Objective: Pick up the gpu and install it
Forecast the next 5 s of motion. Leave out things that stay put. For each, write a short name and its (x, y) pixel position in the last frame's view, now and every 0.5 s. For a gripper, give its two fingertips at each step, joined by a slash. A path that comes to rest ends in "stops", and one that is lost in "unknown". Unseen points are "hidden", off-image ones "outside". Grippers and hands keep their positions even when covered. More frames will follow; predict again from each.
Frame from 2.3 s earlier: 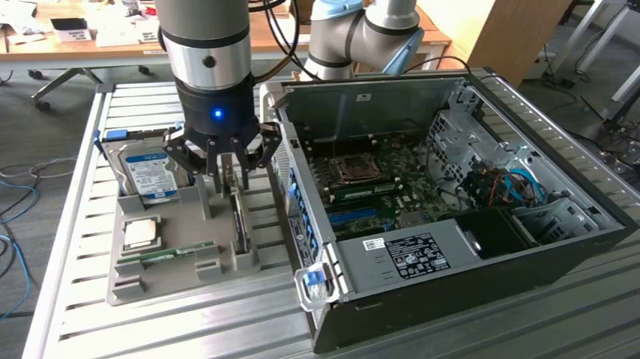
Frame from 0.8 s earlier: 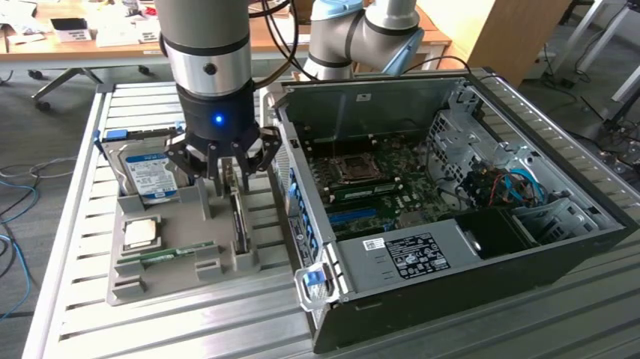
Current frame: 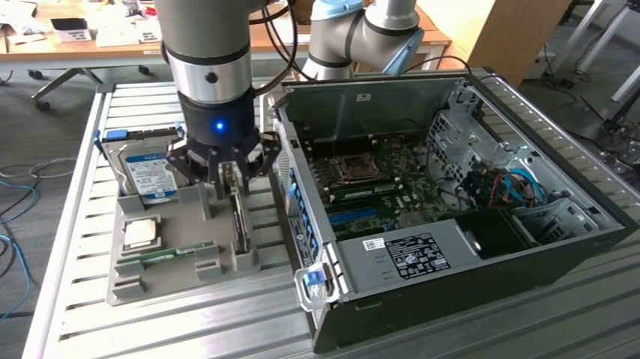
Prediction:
gripper: (245, 194)/(221, 197) (245, 196)/(221, 199) (245, 199)/(222, 202) (245, 201)/(222, 203) (246, 201)/(222, 204) (246, 204)/(223, 207) (247, 205)/(224, 208) (247, 208)/(224, 211) (247, 210)/(225, 213) stops

